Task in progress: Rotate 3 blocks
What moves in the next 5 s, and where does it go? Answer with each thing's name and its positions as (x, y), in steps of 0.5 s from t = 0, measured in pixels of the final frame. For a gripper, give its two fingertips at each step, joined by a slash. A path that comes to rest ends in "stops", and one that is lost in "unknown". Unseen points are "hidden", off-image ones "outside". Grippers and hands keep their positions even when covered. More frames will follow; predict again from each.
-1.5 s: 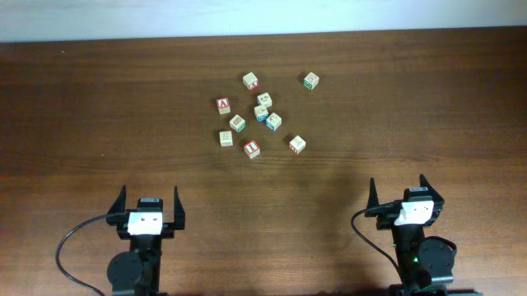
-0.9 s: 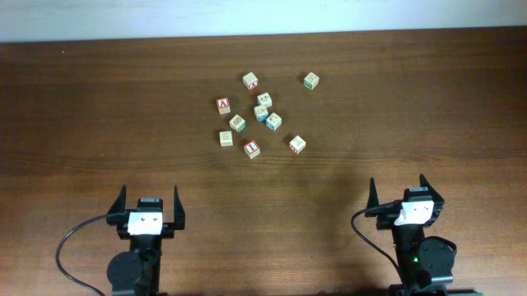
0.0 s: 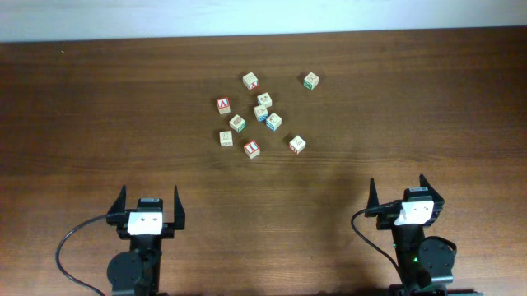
cream block with red and blue sides: (297, 145) (297, 145) (297, 145) (297, 145) (297, 145) (297, 145) (297, 145) hidden hidden hidden (316, 177)
robot's left gripper: (127, 186)/(174, 187) (127, 186)/(174, 187) (127, 186)/(174, 187) (127, 186)/(174, 187) (127, 186)/(174, 187) (127, 186)/(174, 187) (134, 153)/(184, 165) (135, 93)/(182, 106) (145, 99)/(188, 110) (136, 107)/(180, 109) (137, 109)/(181, 110)
robot's right gripper: (374, 180)/(419, 176) (374, 180)/(419, 176) (374, 180)/(419, 176) (374, 180)/(419, 176) (374, 180)/(419, 176) (373, 180)/(418, 176) (370, 174)/(418, 161) (338, 102)/(375, 82) (287, 133)/(311, 120) (288, 145)/(304, 133) (304, 149)/(314, 145)

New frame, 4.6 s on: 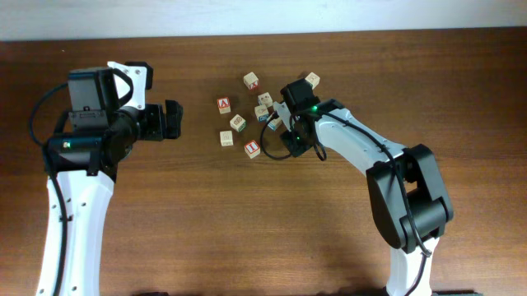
red letter I block: (252, 149) (252, 149) (252, 149) hidden hidden hidden hidden (291, 179) stops
robot's left gripper: (137, 109)/(181, 110) (137, 109)/(181, 110) (137, 109)/(181, 110) (123, 118)/(167, 107) (117, 122)/(160, 105) stops
robot's right gripper: (292, 143)/(301, 136) (309, 156)/(320, 154) (301, 176)/(318, 175) (249, 146)/(267, 134) (244, 150)/(259, 138) (252, 151)/(260, 146) (283, 165)/(290, 164) (285, 170)/(299, 169) (260, 107)/(283, 101) (266, 122)/(285, 110) (268, 124)/(276, 120)

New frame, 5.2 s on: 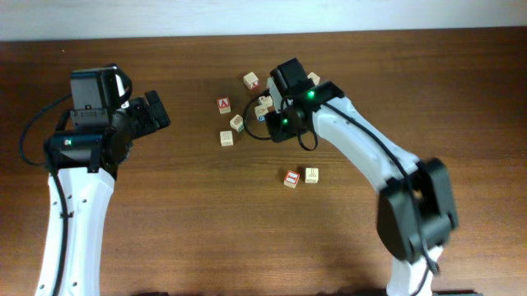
red letter I block: (291, 179) (291, 179) (296, 181) (301, 181) (302, 182) hidden hidden (302, 177) stops
cream block with blue side: hidden hidden (278, 178) hidden (290, 178) hidden (290, 178) stops
robot's right gripper: (271, 132)/(280, 128) (274, 172)/(282, 172) (263, 168)/(278, 166) (257, 172)/(270, 171) (266, 170)/(279, 168) (298, 197)/(303, 197) (303, 186)/(307, 186) (305, 161)/(307, 161) (313, 162)/(315, 162) (311, 154)/(313, 154) (326, 159)/(327, 159)

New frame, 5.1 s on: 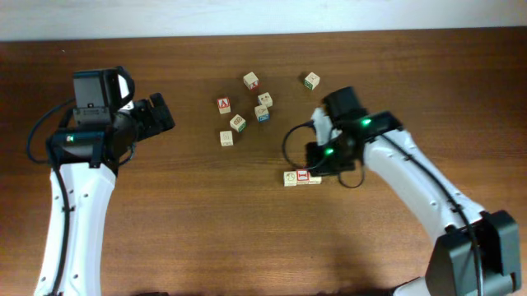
robot's left gripper: (125, 125)/(167, 109) (131, 134)/(171, 118) (131, 136)/(171, 120) (131, 136)/(171, 120) (211, 142)/(211, 142) (276, 168)/(276, 168) (282, 177)/(282, 177) (285, 180)/(285, 180) (288, 177)/(288, 177) (280, 171)/(280, 171) (286, 175)/(286, 175)
robot's right gripper: (307, 170)/(309, 170) (295, 194)/(295, 194) (289, 188)/(289, 188) (289, 184)/(289, 184) (335, 147)/(335, 147) (328, 168)/(328, 168) (324, 172)/(324, 172) stops

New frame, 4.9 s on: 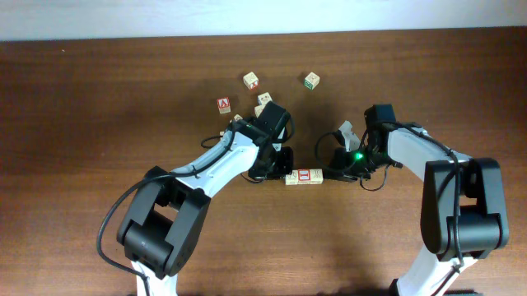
cream block with red and blue sides: (316, 176) (315, 177) (318, 176) (316, 175) (311, 173) (300, 177) (290, 178) (287, 171) hidden (285, 160) (285, 160)
red letter I block: (304, 177) (303, 177) (306, 175) (304, 175) (299, 173) (289, 173) (281, 172) (279, 167) (284, 166) stops
cream block with blue side: (291, 178) (291, 176) (293, 176) (291, 175) (287, 174) (279, 171) (272, 168) (272, 166) (283, 171) stops
robot's left gripper: (286, 175)/(286, 175) (285, 173)/(285, 173) (287, 173)/(287, 173) (286, 173)/(286, 173) (282, 173)/(282, 173) (276, 171)/(276, 171) (268, 162)/(268, 162) (264, 164)/(264, 164) (277, 171)/(277, 171) (266, 166)/(266, 166) (246, 153)/(246, 153)
robot's right gripper: (324, 173)/(324, 173) (322, 176)/(322, 176) (328, 176)/(328, 176) (323, 174)/(323, 174) (319, 173)/(319, 173) (310, 174)/(310, 174) (296, 180)/(296, 180) (291, 164)/(291, 164) (281, 161)/(281, 161) (286, 158)/(286, 158) (300, 153)/(303, 153)

